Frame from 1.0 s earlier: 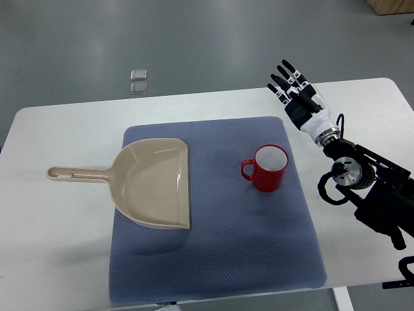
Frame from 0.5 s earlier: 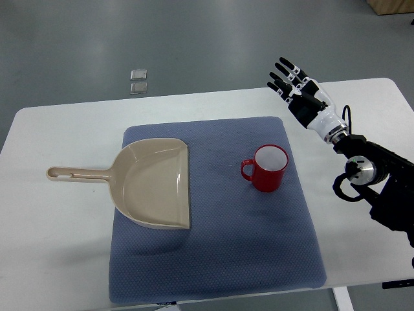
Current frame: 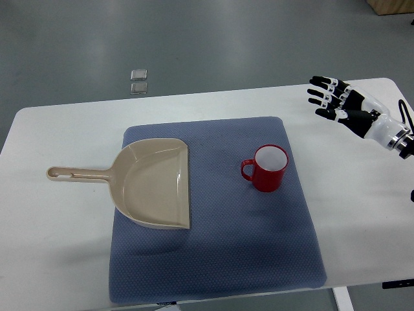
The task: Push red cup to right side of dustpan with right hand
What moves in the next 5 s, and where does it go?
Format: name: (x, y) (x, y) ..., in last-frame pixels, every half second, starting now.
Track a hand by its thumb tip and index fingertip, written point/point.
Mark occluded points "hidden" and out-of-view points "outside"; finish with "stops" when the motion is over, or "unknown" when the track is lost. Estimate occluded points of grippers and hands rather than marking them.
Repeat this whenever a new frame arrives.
red cup: (268, 168) (268, 168) (266, 169) (264, 169) (261, 170) (259, 170) (264, 170) (255, 172) (242, 175) (217, 181) (204, 183)
right robot hand: (316, 111)/(310, 81) (314, 146)/(305, 110) (298, 157)/(289, 122) (281, 169)/(272, 134) (266, 178)/(257, 144) (261, 177)/(254, 143) (260, 174)/(252, 139) (248, 179)/(242, 144) (233, 184)/(228, 148) (206, 189)/(202, 152) (194, 191)/(190, 153)

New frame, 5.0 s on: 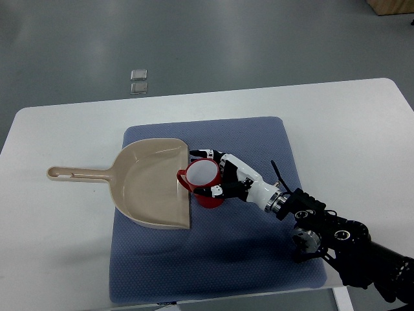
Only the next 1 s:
right robot hand: (194, 191)/(190, 153) (199, 183)/(194, 145) (206, 168)/(201, 130)

